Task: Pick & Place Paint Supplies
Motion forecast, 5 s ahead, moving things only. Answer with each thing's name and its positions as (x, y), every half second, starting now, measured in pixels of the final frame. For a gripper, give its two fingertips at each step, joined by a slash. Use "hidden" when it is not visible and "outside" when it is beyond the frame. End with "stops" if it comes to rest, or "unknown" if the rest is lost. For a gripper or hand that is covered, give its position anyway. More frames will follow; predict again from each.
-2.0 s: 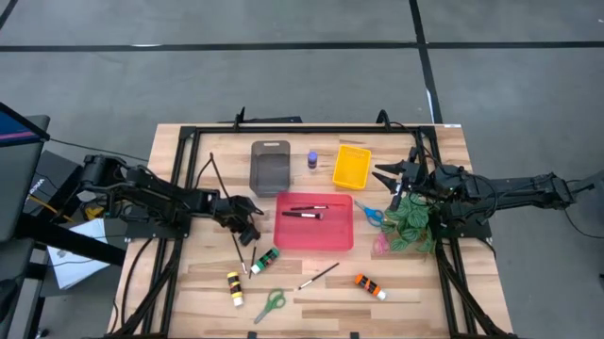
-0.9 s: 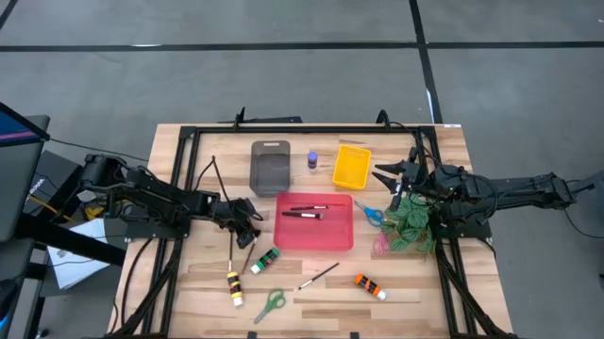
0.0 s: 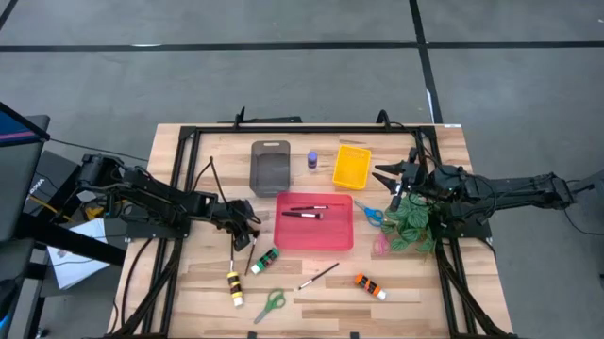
wide black-bristled paintbrush: (251, 255) (255, 252) (259, 244) (263, 235) (268, 227) (276, 221) (284, 216) (288, 220) (292, 224) (295, 228) (295, 228)
robot's left gripper: (253, 232)/(253, 232) (256, 229)/(256, 229) (255, 222)/(255, 222) (256, 216)/(256, 216) (261, 209)/(261, 209) (269, 199)/(269, 199) (290, 204)/(290, 204) (299, 209)/(299, 209) (298, 210)/(298, 210) (297, 210)/(297, 210) (277, 221)/(277, 221)

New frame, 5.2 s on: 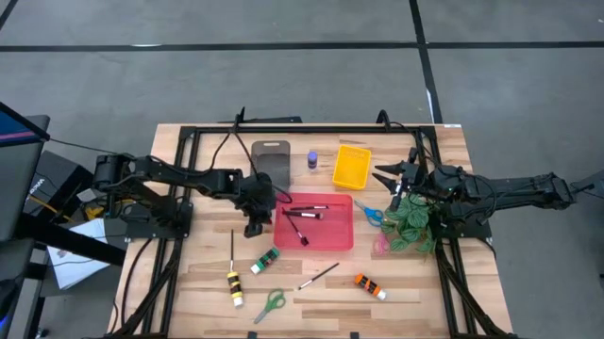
robot's left gripper: (270, 224)/(270, 224) (242, 233)/(242, 233) (224, 259)/(224, 259) (226, 272)/(226, 272) (235, 273)/(235, 273) (227, 267)/(227, 267) (224, 267)/(228, 269) (228, 270)/(234, 272) (226, 272)/(231, 274) (227, 272)/(231, 273) (229, 268)/(229, 268)

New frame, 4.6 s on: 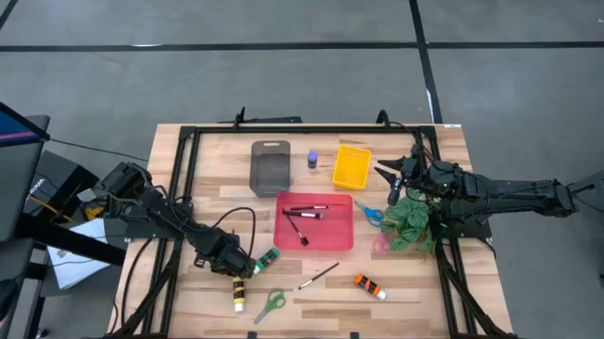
long black paintbrush with silver ferrule: (232, 251) (235, 245) (238, 238) (241, 232) (257, 226) (263, 207) (274, 188) (285, 174) (303, 184) (317, 207) (319, 221)
robot's left gripper: (228, 272)/(231, 273) (227, 263)/(227, 263) (227, 252)/(227, 252) (232, 251)/(232, 251) (245, 244)/(245, 244) (252, 221)/(252, 221) (263, 202)/(263, 202) (278, 184)/(278, 184) (298, 187)/(298, 187) (307, 214)/(307, 215) (301, 229)/(301, 229)
robot's right gripper: (374, 167)/(377, 161) (374, 167)/(377, 162) (375, 166)/(378, 161) (375, 166)/(378, 161) (377, 164)/(380, 159) (377, 164)/(380, 159) (380, 160)/(383, 155) (381, 156)/(385, 151) (381, 153)/(385, 149) (386, 153)/(390, 149) (387, 153)/(390, 149)

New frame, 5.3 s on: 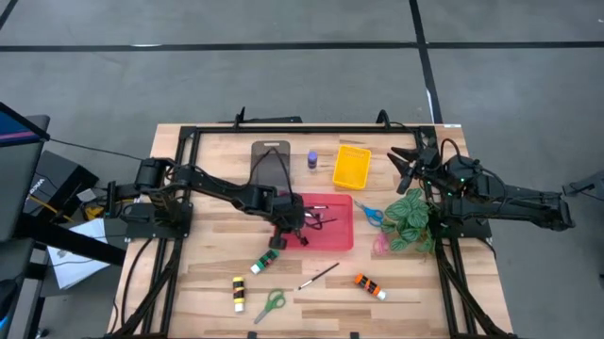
robot's left gripper: (294, 229)/(294, 229) (291, 230)/(291, 230) (291, 230)/(291, 230) (291, 230)/(291, 230) (292, 229)/(291, 231) (292, 228)/(291, 232) (292, 225)/(291, 229) (292, 213)/(291, 218) (278, 202)/(277, 207) (264, 229)/(265, 233) (257, 254)/(257, 258)

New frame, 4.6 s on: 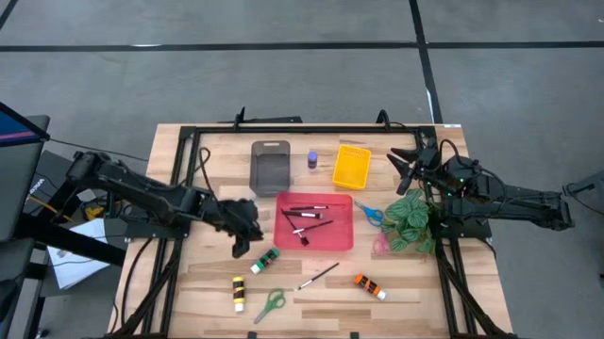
green paint bottle: (265, 261) (265, 261) (265, 261) (265, 261) (263, 260) (261, 260) (261, 261) (262, 255) (268, 238) (285, 209) (298, 195)
robot's left gripper: (262, 235)/(262, 239) (258, 254)/(259, 260) (259, 253)/(262, 264) (259, 256)/(262, 269) (254, 255)/(257, 266) (251, 259)/(253, 267) (249, 261)/(251, 270) (250, 262)/(251, 268) (260, 238)/(260, 245) (280, 203)/(281, 210) (297, 193)/(298, 201)
robot's right gripper: (386, 154)/(390, 150) (386, 155)/(390, 150) (386, 155)/(390, 150) (386, 156)/(389, 151) (386, 156)/(389, 151) (386, 156)/(389, 151) (386, 156)/(389, 151) (386, 155)/(389, 151) (377, 172)/(379, 165) (352, 188)/(353, 172) (323, 200)/(322, 181)

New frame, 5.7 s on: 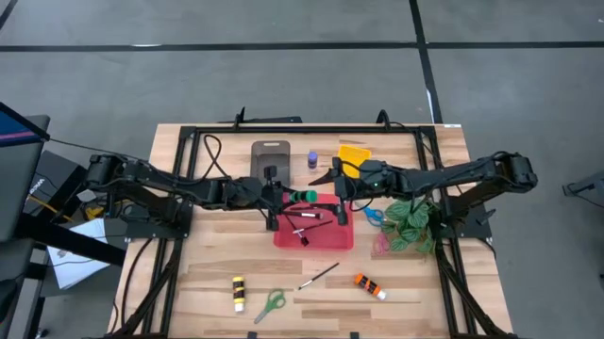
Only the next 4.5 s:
robot's left gripper: (298, 193)/(298, 200) (298, 193)/(298, 200) (298, 193)/(298, 200) (306, 194)/(306, 202) (308, 196)/(308, 204) (310, 196)/(310, 204) (310, 196)/(310, 204) (309, 195)/(309, 206) (296, 180)/(297, 192) (295, 178)/(296, 196)

